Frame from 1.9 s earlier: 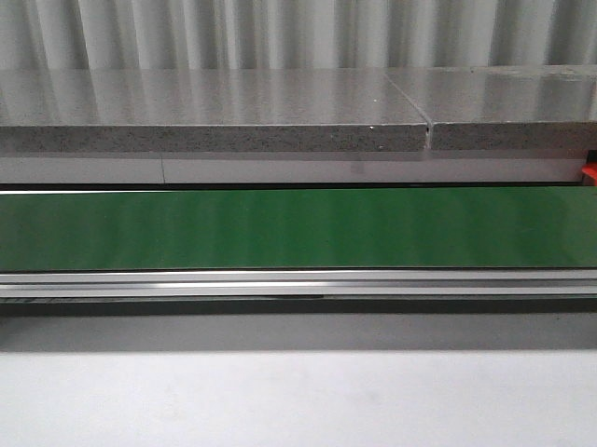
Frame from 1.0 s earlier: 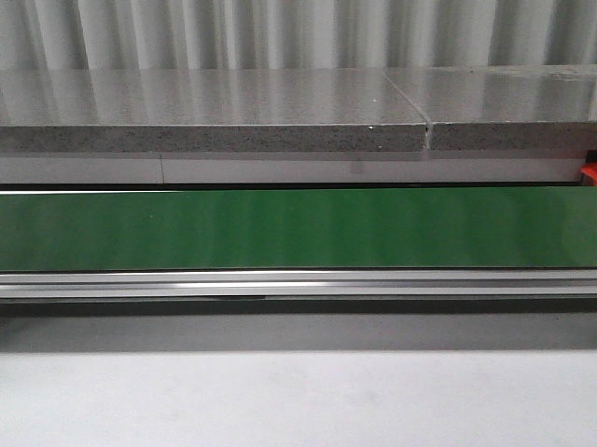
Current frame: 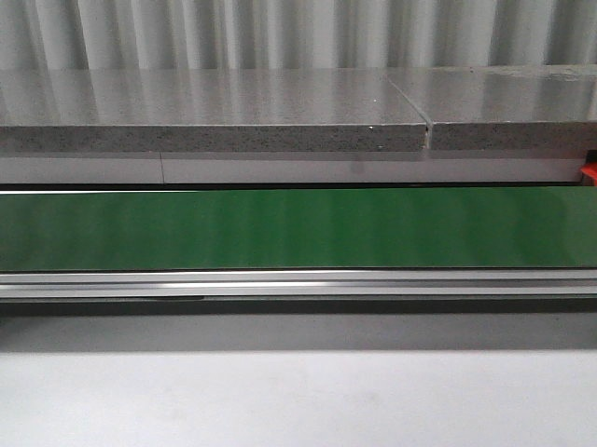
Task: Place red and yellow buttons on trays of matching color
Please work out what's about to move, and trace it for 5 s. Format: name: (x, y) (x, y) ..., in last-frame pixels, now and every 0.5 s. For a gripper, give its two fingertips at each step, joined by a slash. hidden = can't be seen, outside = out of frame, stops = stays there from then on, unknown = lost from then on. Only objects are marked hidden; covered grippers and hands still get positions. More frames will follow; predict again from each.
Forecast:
red mushroom push button: hidden hidden hidden (2, 218) (13, 200) (36, 197) (67, 197) (100, 197) (132, 197) (163, 197) (193, 196)

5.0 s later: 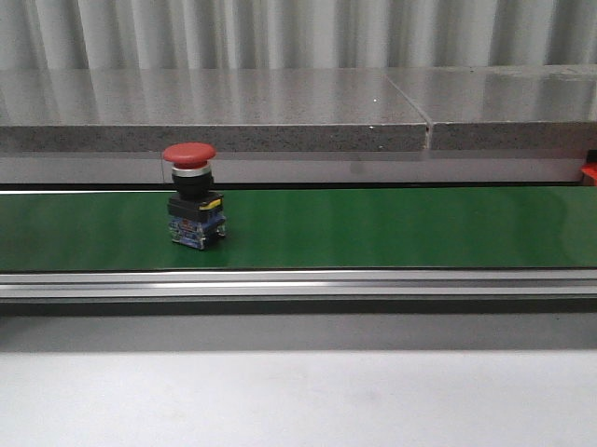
red mushroom push button: (194, 196) (223, 196) (252, 196) (284, 195) (316, 195) (348, 195) (379, 194) (411, 194) (443, 194) (474, 194) (499, 194)
yellow mushroom push button: hidden hidden hidden hidden hidden (19, 194) (47, 193) (75, 193) (105, 192) (133, 192) (161, 192)
robot's right gripper: outside outside outside outside outside outside outside outside outside (546, 152)/outside (486, 166)/(544, 164)

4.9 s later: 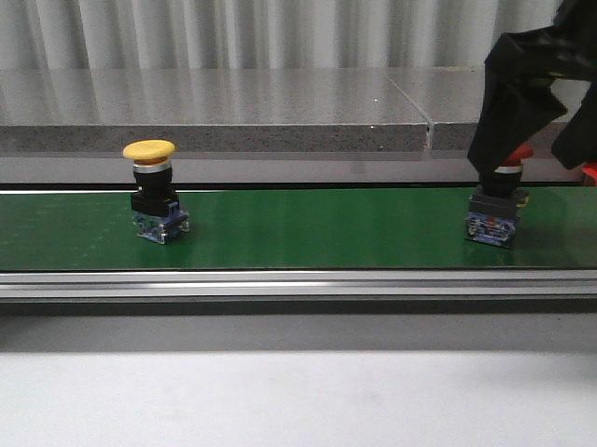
yellow mushroom push button: (156, 192) (188, 191) (220, 191) (250, 191) (279, 191) (306, 191) (333, 190) (364, 190) (395, 189) (426, 189) (454, 188)
robot's right gripper: (490, 157)/(553, 155) (492, 156)/(525, 156) outside outside outside outside outside outside (552, 116)/outside (460, 171)/(506, 164) (434, 170)/(461, 166)

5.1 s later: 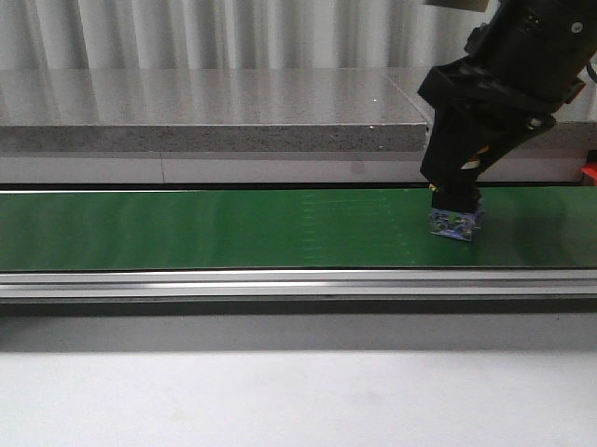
yellow mushroom push button: (460, 188) (591, 129) hidden hidden hidden hidden hidden hidden hidden hidden hidden
robot's right gripper: (434, 170)/(461, 166) (570, 106)/outside outside outside outside outside outside outside outside outside outside

